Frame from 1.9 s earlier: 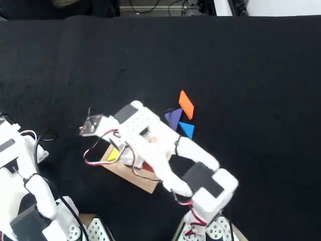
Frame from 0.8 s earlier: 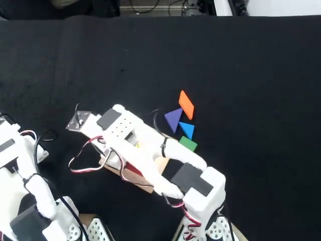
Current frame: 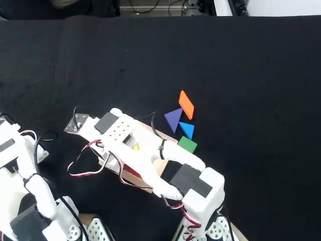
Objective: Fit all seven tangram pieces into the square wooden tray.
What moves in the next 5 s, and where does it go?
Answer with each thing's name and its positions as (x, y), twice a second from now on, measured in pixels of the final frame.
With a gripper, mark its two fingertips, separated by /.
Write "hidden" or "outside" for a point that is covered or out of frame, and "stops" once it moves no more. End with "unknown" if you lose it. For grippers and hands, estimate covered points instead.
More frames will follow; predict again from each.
square wooden tray: (139, 154) (139, 154) (139, 155) (139, 155) (138, 156) (138, 156) (138, 156) (138, 156) (138, 155) (139, 143) (130, 142)
large yellow triangle: (126, 145) (126, 145) (125, 146) (125, 146) (125, 146) (125, 146) (125, 146) (125, 146) (125, 146) (124, 139) (113, 142)
large red triangle: (133, 165) (132, 166) (132, 166) (132, 167) (131, 167) (131, 167) (131, 167) (131, 167) (131, 167) (136, 156) (130, 155)
purple triangle: (174, 118) (174, 118) (174, 118) (174, 118) (174, 118) (174, 118) (174, 118) hidden hidden hidden (172, 103)
right gripper: (120, 163)/(126, 153) (124, 167)/(129, 160) (126, 170)/(130, 164) (128, 172)/(132, 167) (128, 176)/(132, 170) (137, 160)/(142, 155) (150, 141)/(154, 136) (156, 136)/(160, 132) (157, 137)/(161, 132) (152, 122)/(153, 116) (136, 119)/(137, 113)

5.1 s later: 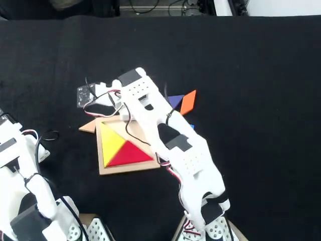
large red triangle: (128, 156) (126, 155) (126, 155) (125, 157) (123, 159) stops
orange parallelogram: (188, 103) (188, 103) (188, 103) (188, 103) (188, 103) (188, 103) (188, 103) (188, 103) (188, 104) (187, 107) (186, 110)
right gripper: (132, 119)/(133, 113) (135, 118)/(137, 112) (146, 117)/(148, 112) (144, 126)/(147, 121) (142, 135)/(145, 130) (140, 144)/(144, 139) (207, 95)/(215, 90) (186, 103)/(201, 97) (181, 104)/(198, 99) (181, 107)/(195, 103) (181, 110)/(193, 106)

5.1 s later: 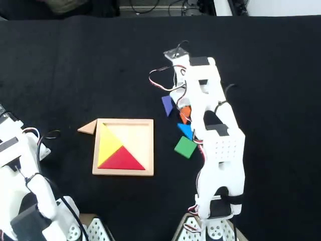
orange parallelogram: (186, 110) (198, 119) (204, 128) (204, 131) (205, 133) (205, 132) (206, 131) (207, 130) (198, 129) (158, 129) (140, 138)
right gripper: (181, 110)/(192, 107) (192, 121)/(204, 116) (198, 132)/(209, 125) (199, 135)/(210, 128) (199, 136)/(210, 129) (199, 136)/(210, 129) (201, 134)/(211, 127) (202, 134)/(212, 126) (193, 133)/(203, 125) (152, 131)/(164, 127) (134, 140)/(146, 136)

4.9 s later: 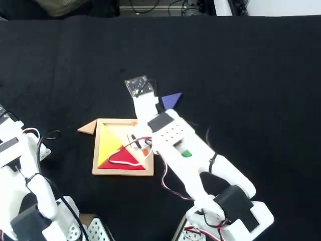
orange parallelogram: (140, 139) (139, 137) (140, 139) (140, 142) (141, 147) (142, 155) (143, 160) stops
right gripper: (134, 141)/(146, 137) (133, 139)/(145, 135) (133, 141)/(146, 136) (131, 143)/(146, 137) (131, 144)/(144, 139) (131, 146)/(142, 140) (132, 147)/(140, 142) (133, 147)/(141, 142) (137, 145)/(144, 140) (147, 141)/(154, 136) (148, 132)/(154, 128)

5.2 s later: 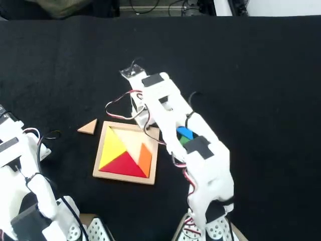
left gripper: (46, 152)/(42, 156) (55, 141)/(50, 144) (75, 117)/(67, 116) (91, 131)/(78, 122) (96, 135)/(82, 125) (95, 135)/(84, 122) (94, 133)/(86, 122) (103, 139)/(99, 129) (119, 149)/(118, 139) (134, 159)/(136, 149) (134, 160)/(136, 150)
right gripper: (145, 127)/(152, 124) (158, 106)/(165, 103) (199, 112)/(207, 111) (204, 135)/(211, 134) (201, 138)/(209, 137) (201, 138)/(208, 138) (200, 139)/(208, 138) (207, 139)/(214, 139) (217, 137)/(225, 138) (228, 135)/(235, 137) (228, 136)/(235, 138)

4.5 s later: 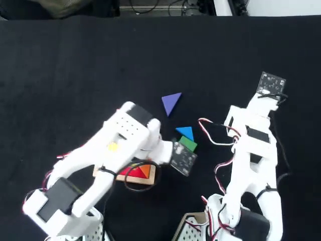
small tan triangle: hidden hidden hidden hidden (142, 152) (142, 152) (141, 154) (140, 157) hidden hidden (134, 151)
left gripper: (134, 159)/(136, 149) (134, 160)/(136, 150) (136, 160)/(137, 150) (143, 159)/(141, 147) (156, 155)/(146, 139) (159, 141)/(141, 133) (145, 145)/(135, 138) (147, 156)/(141, 151) (147, 164)/(141, 158) (141, 161)/(137, 156) (132, 144)/(126, 139)

